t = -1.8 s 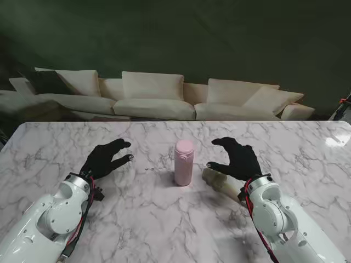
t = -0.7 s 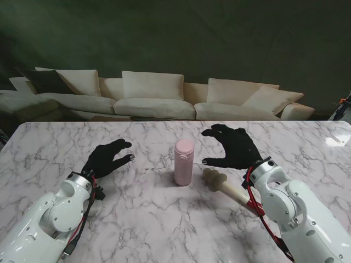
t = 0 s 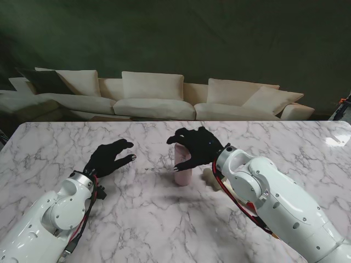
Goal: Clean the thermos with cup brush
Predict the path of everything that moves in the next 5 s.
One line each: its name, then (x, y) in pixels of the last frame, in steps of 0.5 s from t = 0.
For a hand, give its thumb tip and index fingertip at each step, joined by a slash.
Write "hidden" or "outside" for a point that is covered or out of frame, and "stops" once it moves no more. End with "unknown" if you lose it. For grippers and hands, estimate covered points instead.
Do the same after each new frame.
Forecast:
pink thermos body: (184, 169) (184, 169) (183, 169) (177, 161) (170, 154) (166, 148) (165, 147) (163, 147) (162, 150) stops
pink thermos lid: (184, 150) (184, 150) (184, 150) (183, 143) (183, 136) (181, 132) (181, 132) (180, 132) (178, 135) stops
left robot hand: (135, 157)/(133, 145) (135, 157)/(133, 145) (135, 157)/(133, 145) (150, 160)/(147, 138) (164, 162)/(162, 131) (174, 160)/(171, 127) (176, 158)/(171, 128) (177, 156)/(172, 129) (177, 160)/(169, 131) (175, 161)/(166, 132) (175, 161)/(166, 132)
right robot hand: (174, 169)/(167, 142) (175, 170)/(167, 150) (176, 167)/(171, 153) (174, 157)/(172, 143) (171, 148)/(173, 133) (168, 143)/(171, 128) (166, 143)/(170, 128) (165, 144)/(169, 128) (162, 146)/(166, 130) (158, 146)/(161, 125) (158, 145)/(161, 120)

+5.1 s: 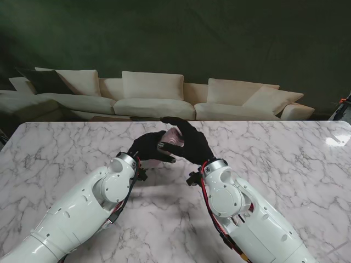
pink thermos body: (162, 151) (162, 150) (165, 152) (168, 155) stops
pink thermos lid: (177, 136) (179, 134) (182, 137) (187, 142) (188, 145) (188, 147) (189, 143) (189, 143) (188, 144) stops
left robot hand: (174, 161)/(166, 132) (174, 161)/(165, 133) (174, 165)/(167, 136) (178, 169)/(173, 139) (177, 172)/(174, 141) (176, 173)/(174, 142) (177, 170)/(174, 139) (177, 169)/(174, 139) (176, 171)/(173, 140) stops
right robot hand: (159, 145)/(161, 119) (165, 137)/(170, 107) (187, 140)/(197, 118) (181, 147)/(190, 129) (180, 154)/(179, 138) (175, 161)/(179, 155) (177, 147)/(172, 131) (182, 146)/(187, 127) (179, 151)/(178, 136) (174, 155)/(174, 151) (170, 154)/(166, 148)

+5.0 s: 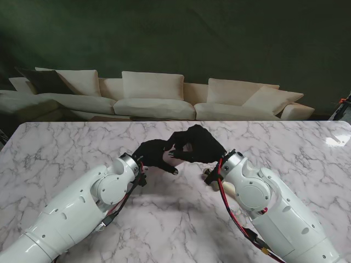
right robot hand: (170, 154)/(166, 148) (175, 140)/(169, 128) (179, 148)/(174, 131) (183, 157)/(179, 135) (186, 158)/(175, 136) (183, 160)/(168, 151) (177, 162)/(165, 137) (187, 145)/(192, 119) (180, 159)/(187, 133) (179, 159)/(176, 138) (176, 161)/(170, 138)

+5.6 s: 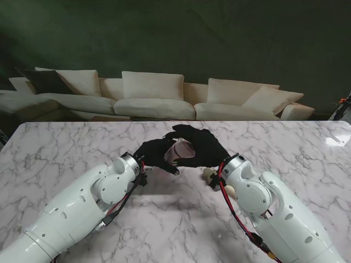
right robot hand: (173, 163)/(164, 138) (186, 143)/(189, 112) (183, 152)/(192, 132) (182, 155)/(186, 134) (181, 157)/(179, 135) (184, 156)/(182, 135) (185, 155)/(183, 137) (183, 158)/(183, 137) (181, 162)/(185, 135) (183, 162)/(176, 143) (183, 160)/(173, 146)

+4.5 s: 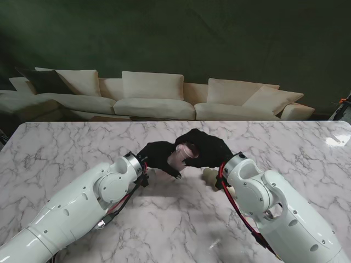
pink thermos lid: (188, 151) (187, 151) (189, 152) (190, 152) (191, 152) (190, 152) (189, 154) (190, 152) (200, 142) (233, 142) (249, 155)
left robot hand: (180, 177)/(177, 145) (178, 176)/(176, 144) (179, 177)/(177, 145) (180, 178)/(179, 146) (180, 178)/(180, 145) (179, 178)/(180, 145) (178, 179)/(178, 146) (178, 177)/(177, 144) (178, 177)/(179, 144) (172, 176)/(175, 143) (170, 176)/(173, 144)
right robot hand: (183, 162)/(175, 144) (183, 160)/(173, 146) (183, 163)/(177, 154) (181, 163)/(179, 148) (181, 159)/(180, 130) (183, 164)/(182, 143) (187, 166)/(180, 161) (187, 163)/(181, 161) (195, 153)/(191, 148) (228, 151)/(222, 146) (247, 163)/(240, 159)

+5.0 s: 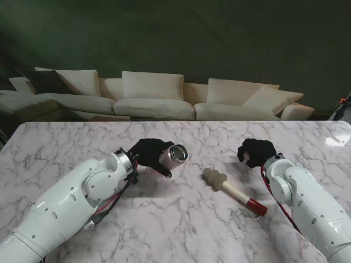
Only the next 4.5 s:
pink thermos lid: (249, 156) (247, 163) stops
right robot hand: (248, 164)/(241, 159) (243, 170)/(236, 164) (237, 168)/(235, 144) (230, 178)/(233, 147) (230, 195)/(236, 166) (227, 199)/(234, 176) (225, 200)/(231, 183) (228, 197)/(231, 184) (229, 195)/(233, 182) (229, 193)/(234, 181)

